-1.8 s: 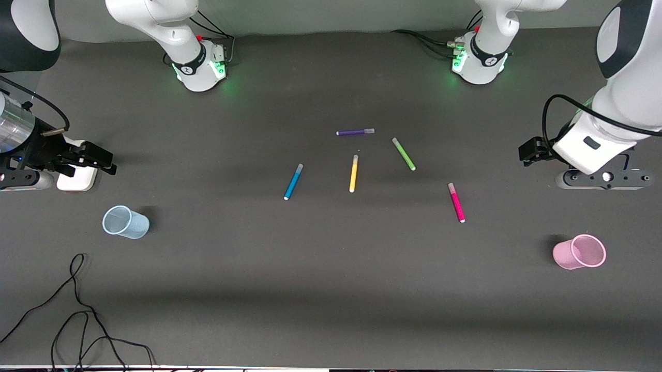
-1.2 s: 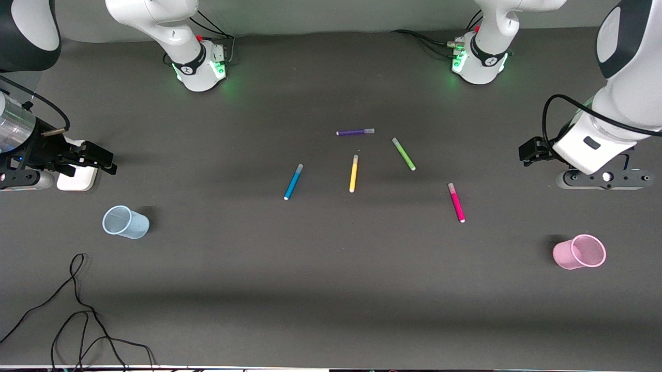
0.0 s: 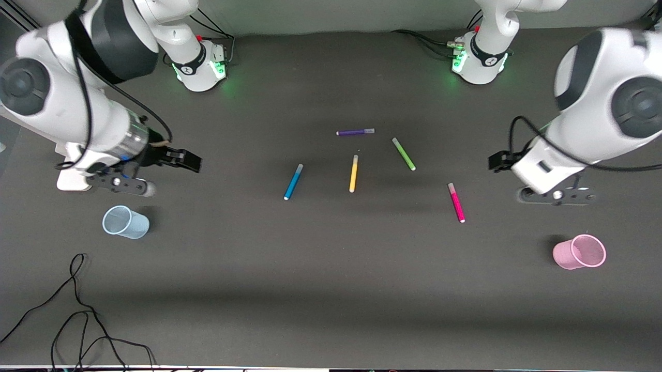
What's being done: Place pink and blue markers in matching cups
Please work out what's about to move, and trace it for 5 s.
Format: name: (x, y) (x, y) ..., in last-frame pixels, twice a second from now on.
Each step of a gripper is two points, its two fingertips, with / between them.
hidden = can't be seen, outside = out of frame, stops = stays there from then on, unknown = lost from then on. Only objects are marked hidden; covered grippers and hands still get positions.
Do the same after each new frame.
blue marker: (294, 182) (294, 182) (294, 182) (294, 182) (294, 182) (294, 182) (294, 182) (271, 190) (238, 201) (206, 213) (171, 222)
pink marker: (456, 203) hidden hidden hidden (456, 203) (456, 203) (456, 203) (480, 203) (514, 203) (548, 203) (583, 219)
robot's left gripper: (497, 169)/(538, 169) (462, 185)/(499, 186) (444, 191)/(476, 189) (443, 201)/(473, 199) (443, 204)/(471, 203) (449, 208)/(476, 206) (448, 206)/(472, 205) (455, 207)/(461, 207) (465, 208)/(470, 207) (527, 209)/(534, 210) (588, 228)/(595, 232)
robot's right gripper: (163, 163)/(196, 169) (207, 175)/(238, 183) (250, 186)/(279, 194) (261, 191)/(288, 198) (270, 189)/(296, 195) (273, 189)/(296, 196) (281, 191)/(295, 195) (286, 194)/(290, 195) (274, 201)/(279, 203) (214, 222)/(220, 223) (130, 243)/(137, 243)

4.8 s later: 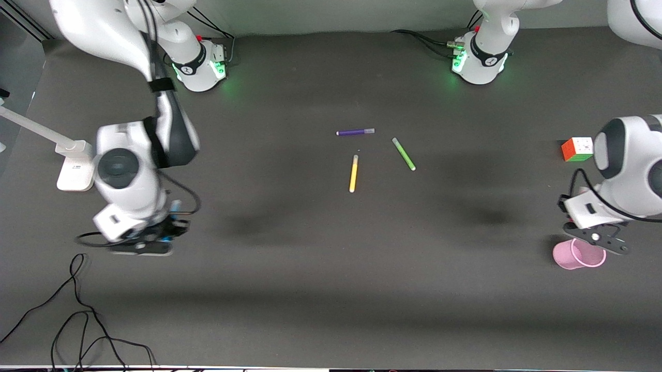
blue marker: (171, 222) hidden hidden (109, 239) (103, 234) (108, 229) (112, 224) (115, 223) (117, 224) stops
pink marker: (578, 211) (589, 229) (599, 247) (598, 262) (592, 267) (591, 264) (591, 261) (588, 258) (583, 254) (577, 251) (575, 250)
robot's left gripper: (570, 215)/(577, 218) (598, 238)/(604, 243) (591, 250)/(598, 254) (588, 265)/(595, 269) (580, 268)/(586, 273) (583, 269)/(589, 274) (584, 261)/(590, 265) (577, 257)/(582, 262) (573, 254)/(586, 265) (574, 248)/(604, 273) (583, 244)/(617, 271)
robot's right gripper: (162, 237)/(168, 237) (102, 245)/(110, 245) (94, 248)/(101, 250) (94, 248)/(100, 251) (89, 241)/(94, 245) (92, 232)/(97, 236) (94, 231)/(99, 235) (102, 226)/(107, 231) (105, 226)/(109, 230) (105, 225)/(110, 230) (98, 218)/(123, 236)

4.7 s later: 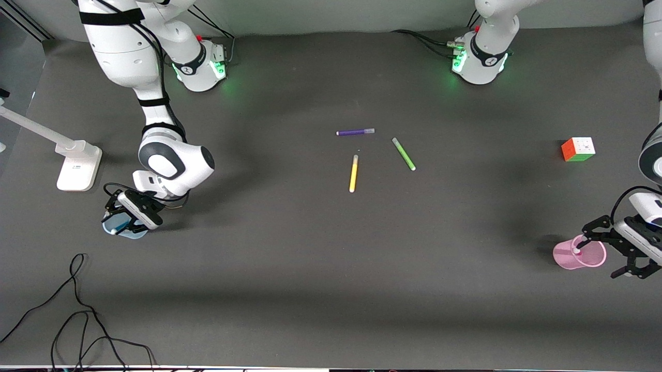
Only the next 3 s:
robot's left gripper: (580, 249)/(612, 275) (582, 234)/(616, 260) (574, 192)/(612, 213) (531, 158)/(573, 170) (514, 149)/(559, 155) (510, 146)/(554, 152) (515, 146)/(560, 152)
robot's right gripper: (103, 222)/(115, 232) (96, 223)/(124, 240) (126, 224)/(159, 236) (141, 203)/(174, 210) (98, 176)/(134, 176) (88, 160)/(126, 158) (89, 160)/(127, 157)

